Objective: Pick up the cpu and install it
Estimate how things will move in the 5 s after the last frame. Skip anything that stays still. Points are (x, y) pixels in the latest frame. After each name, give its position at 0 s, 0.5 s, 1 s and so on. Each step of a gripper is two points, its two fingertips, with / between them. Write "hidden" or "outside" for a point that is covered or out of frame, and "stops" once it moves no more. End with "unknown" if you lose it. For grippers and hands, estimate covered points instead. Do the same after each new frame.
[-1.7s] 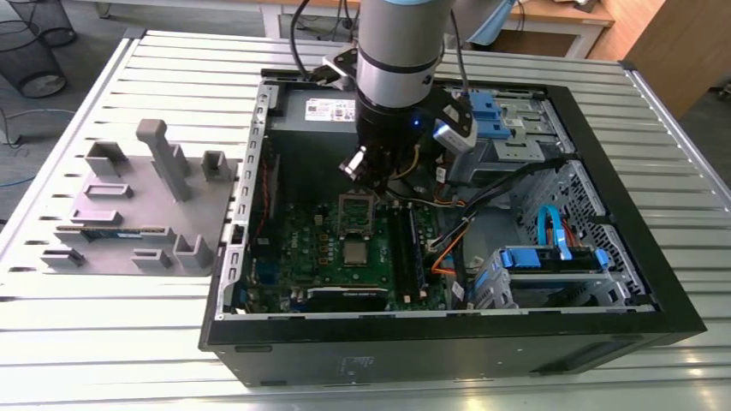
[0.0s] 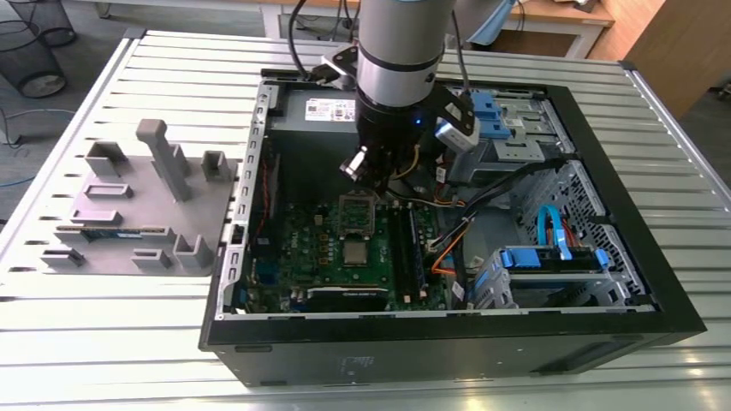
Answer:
metal CPU socket load plate: (356, 215) (356, 215) (356, 215) (356, 215) (356, 217) (356, 219) (356, 223) (356, 228) (356, 236) (356, 244) (355, 252)
gripper: (381, 191)/(381, 191) (381, 191)/(381, 191) (381, 193)/(381, 193) (381, 196)/(381, 196) (381, 200)/(381, 200) (381, 204)/(381, 204) (381, 209)/(381, 209) (382, 215)/(381, 215) (382, 221)/(382, 221) stops

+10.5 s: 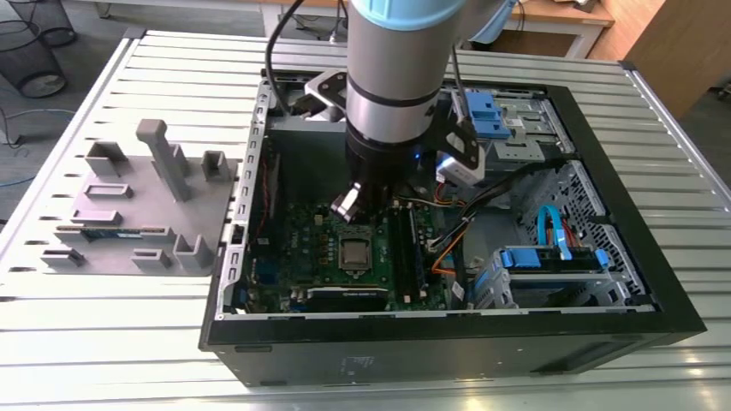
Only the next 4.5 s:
gripper: (377, 223)/(376, 223) (377, 222)/(376, 223) (377, 221)/(376, 222) (376, 217)/(376, 217) (376, 212)/(376, 213) (376, 211)/(376, 211) (376, 209)/(376, 209) (376, 206)/(376, 207) stops

